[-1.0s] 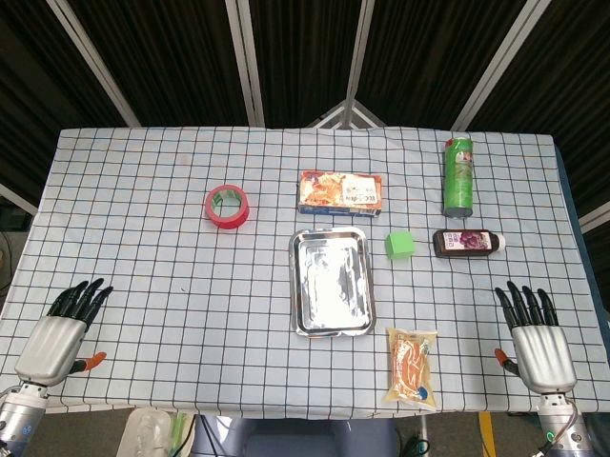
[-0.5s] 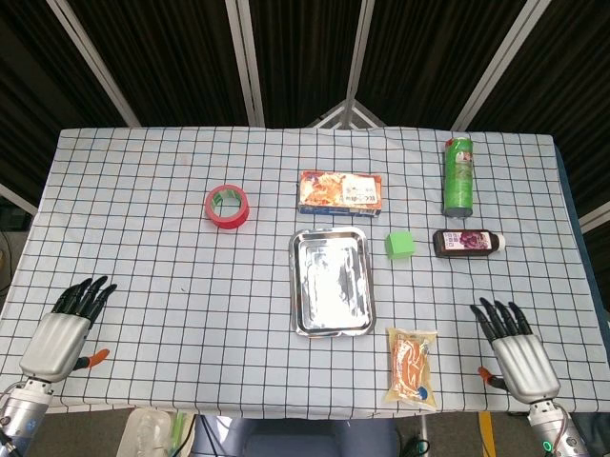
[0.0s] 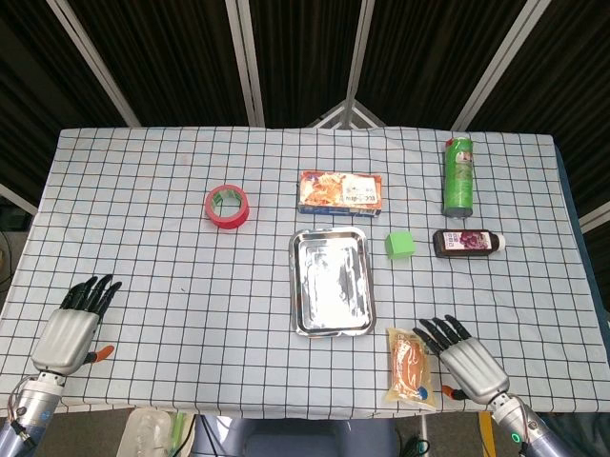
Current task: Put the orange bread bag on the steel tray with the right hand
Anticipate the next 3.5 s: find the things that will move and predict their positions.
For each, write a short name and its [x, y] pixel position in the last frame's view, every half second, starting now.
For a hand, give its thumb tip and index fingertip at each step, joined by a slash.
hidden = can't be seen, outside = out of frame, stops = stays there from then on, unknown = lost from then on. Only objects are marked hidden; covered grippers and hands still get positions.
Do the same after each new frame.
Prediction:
orange bread bag: [411, 368] [412, 371] [407, 388] [382, 359] [341, 325] [320, 303] [324, 296] [326, 293]
right robot hand: [442, 387]/[414, 329] [413, 395]/[384, 345] [407, 395]/[392, 370] [384, 368]/[368, 343] [344, 335]/[328, 309] [326, 311]/[311, 279] [345, 303]/[324, 254] [412, 315]/[399, 258]

